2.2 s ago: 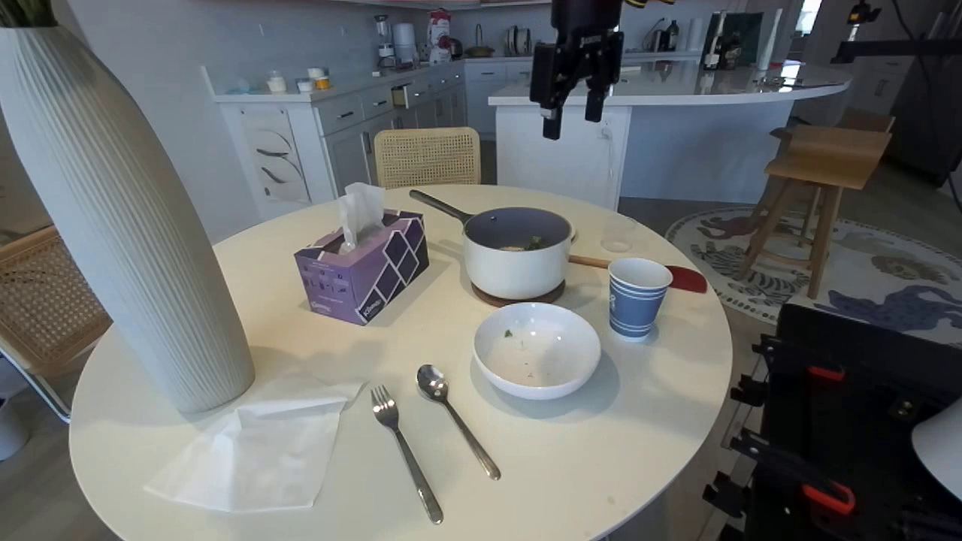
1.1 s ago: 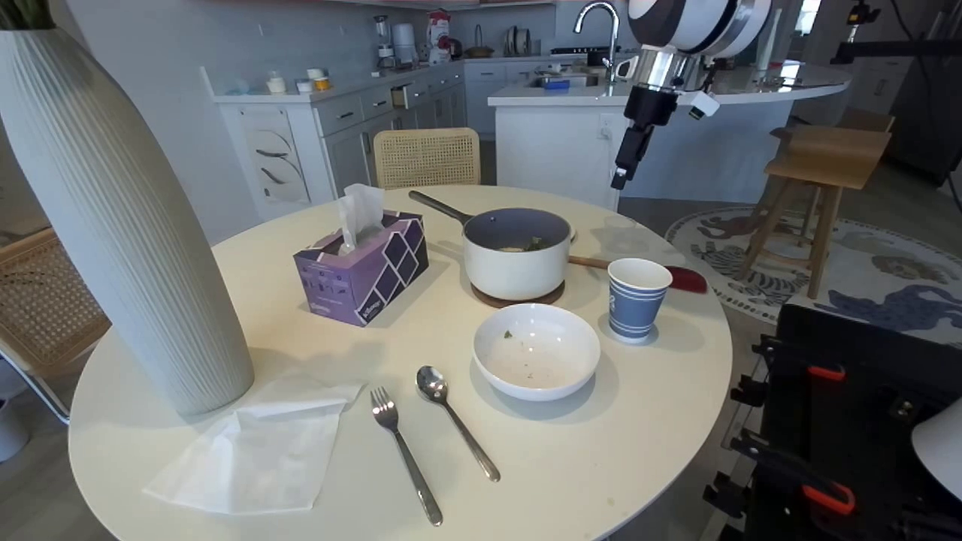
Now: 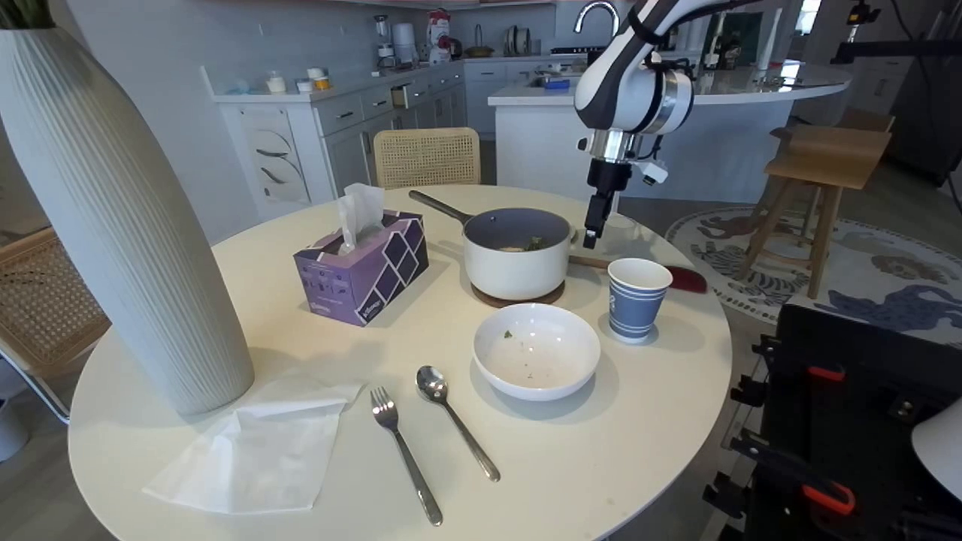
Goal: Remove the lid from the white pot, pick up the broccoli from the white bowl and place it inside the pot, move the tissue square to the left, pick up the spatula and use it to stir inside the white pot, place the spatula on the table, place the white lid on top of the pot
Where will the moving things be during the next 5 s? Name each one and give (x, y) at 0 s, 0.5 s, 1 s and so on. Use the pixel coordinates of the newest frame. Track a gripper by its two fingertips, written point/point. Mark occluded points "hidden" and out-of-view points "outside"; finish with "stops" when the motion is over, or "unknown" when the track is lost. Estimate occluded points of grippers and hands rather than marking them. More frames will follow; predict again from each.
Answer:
red spatula with wooden handle: (633, 270) (633, 270) (633, 270) (633, 270) (633, 266) (638, 258) (646, 239) (651, 223) (651, 213) (636, 194) (603, 158)
gripper: (597, 236)/(590, 247) (589, 242)/(581, 256) (582, 249)/(575, 265) (577, 251)/(572, 263) (574, 253)/(572, 256) (576, 252)/(575, 255) (585, 235)/(583, 238) (584, 229)/(581, 231) (590, 225)/(588, 227) (575, 201)/(573, 204) (550, 150)/(546, 153)

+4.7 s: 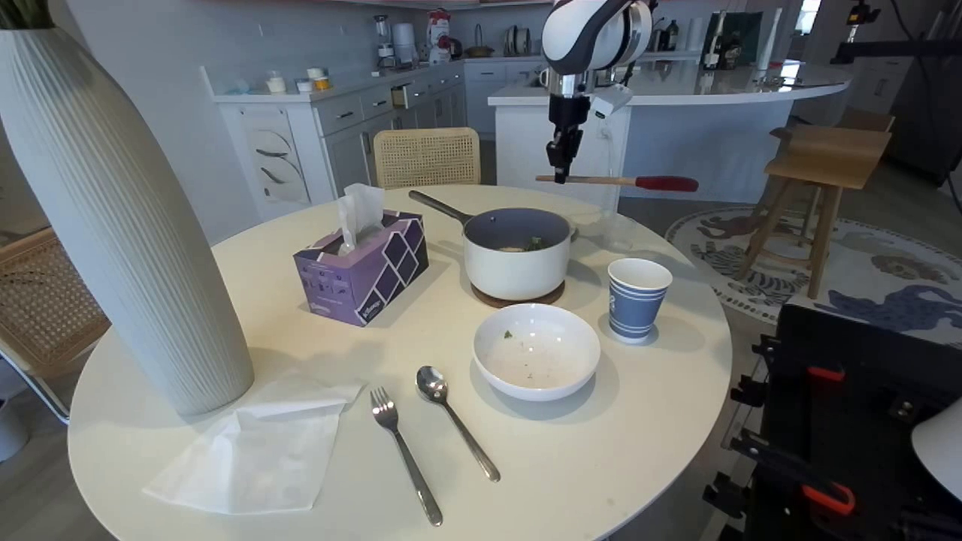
red spatula with wooden handle: (624, 182) (585, 137) (542, 97) (512, 91) (510, 114) (519, 165) (526, 188) (529, 196) (529, 208) (528, 212) (515, 212)
gripper: (564, 180)/(561, 182) (534, 117)/(530, 119) (501, 43)/(495, 44) (485, 11)/(478, 10) (493, 34)/(486, 33) (497, 101)/(490, 101) (504, 132)/(498, 133) (507, 135)/(501, 136) (511, 154)/(504, 155) (508, 158)/(502, 159) (497, 149)/(490, 151)

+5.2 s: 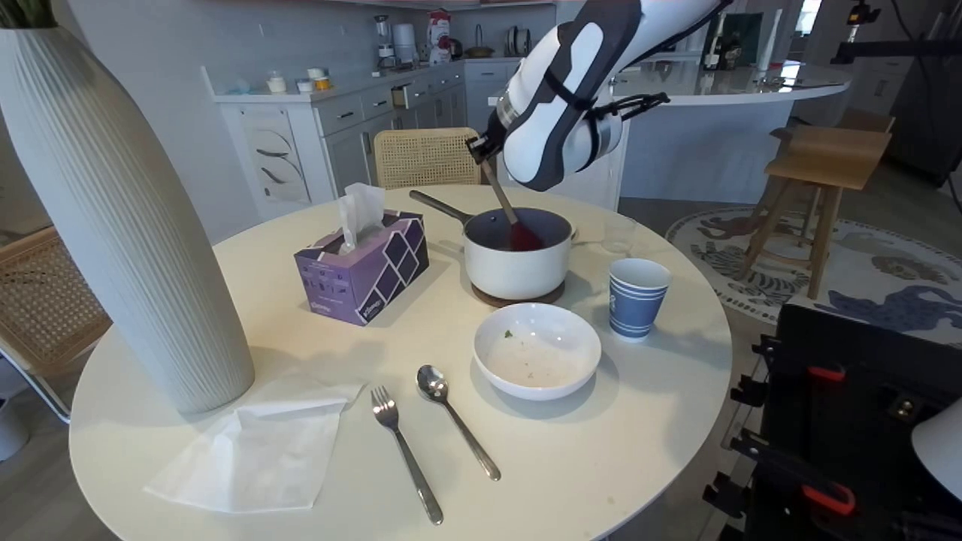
red spatula with wooden handle: (508, 212) (490, 229) (491, 230) (502, 219) (524, 212) (531, 206) (510, 204) (473, 198) (487, 216) (519, 214) (526, 207)
gripper: (485, 155)/(479, 157) (457, 181)/(451, 184) (460, 182)/(454, 185) (478, 163)/(471, 165) (511, 153)/(504, 155) (522, 144)/(515, 145) (493, 135)/(487, 136) (457, 137)/(450, 138) (470, 155)/(463, 157) (503, 154)/(497, 156) (508, 145)/(502, 147)

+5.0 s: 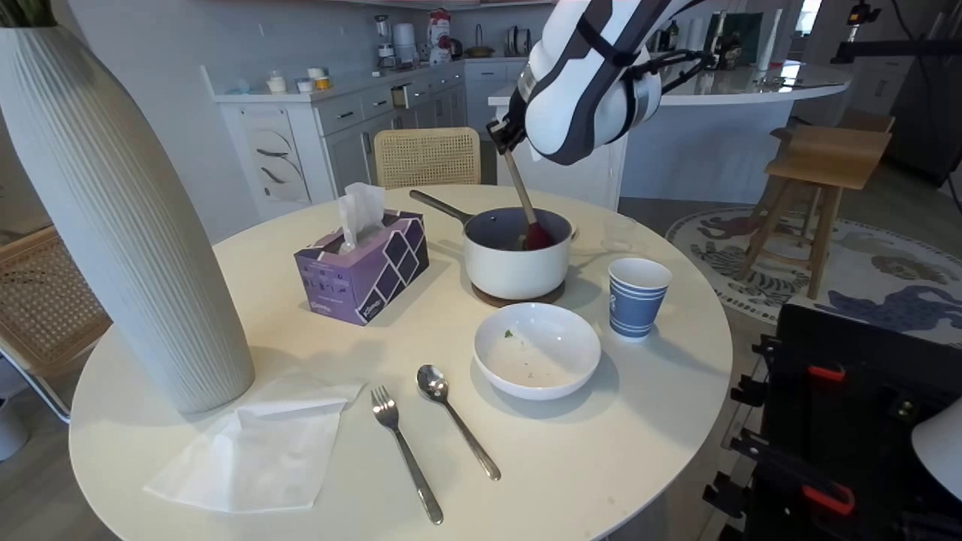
red spatula with wooden handle: (526, 207) (509, 210) (491, 213) (489, 214) (514, 209) (524, 200) (523, 195) (521, 190) (518, 179) (513, 159) (512, 139)
gripper: (508, 145)/(502, 147) (482, 138)/(475, 140) (454, 147)/(446, 149) (469, 156)/(463, 159) (505, 154)/(498, 156) (511, 143)/(504, 145) (503, 148)/(497, 150) (501, 143)/(494, 145) (499, 106)/(492, 108) (497, 84)/(490, 86) (497, 71)/(489, 72)

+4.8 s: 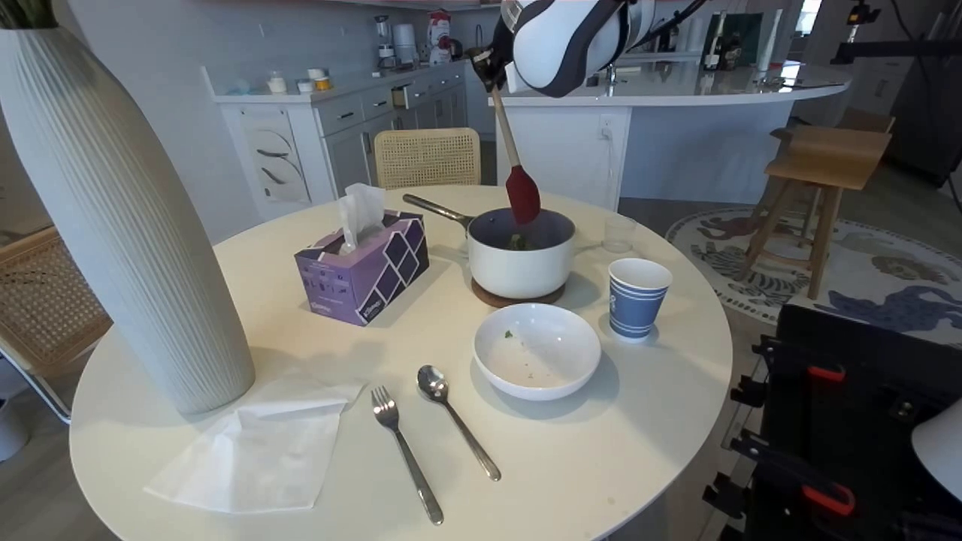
red spatula with wooden handle: (510, 147) (517, 127) (547, 116) (595, 134) (622, 155) (636, 175) (649, 200) (661, 222) (670, 240) (666, 258) (658, 275)
gripper: (496, 81)/(489, 83) (506, 58)/(498, 59) (537, 55)/(530, 56) (578, 83)/(571, 85) (600, 114)/(594, 117) (597, 138)/(590, 140) (597, 165)/(591, 167) (616, 192)/(610, 194) (620, 211)/(614, 213) (612, 223)/(607, 226) (613, 240)/(608, 243)

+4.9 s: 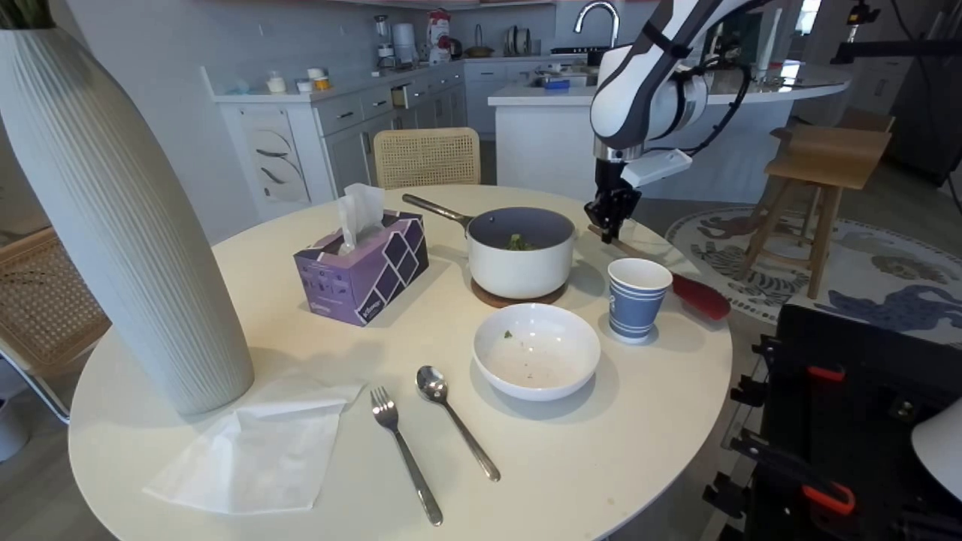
gripper: (613, 238)/(608, 240) (611, 247)/(605, 249) (609, 247)/(602, 250) (613, 236)/(589, 246) (602, 209)/(572, 221) (588, 185)/(558, 194) (577, 181)/(546, 186) (564, 191)/(536, 195) (543, 205)/(516, 209) (537, 213)/(510, 218) (548, 212)/(519, 219)

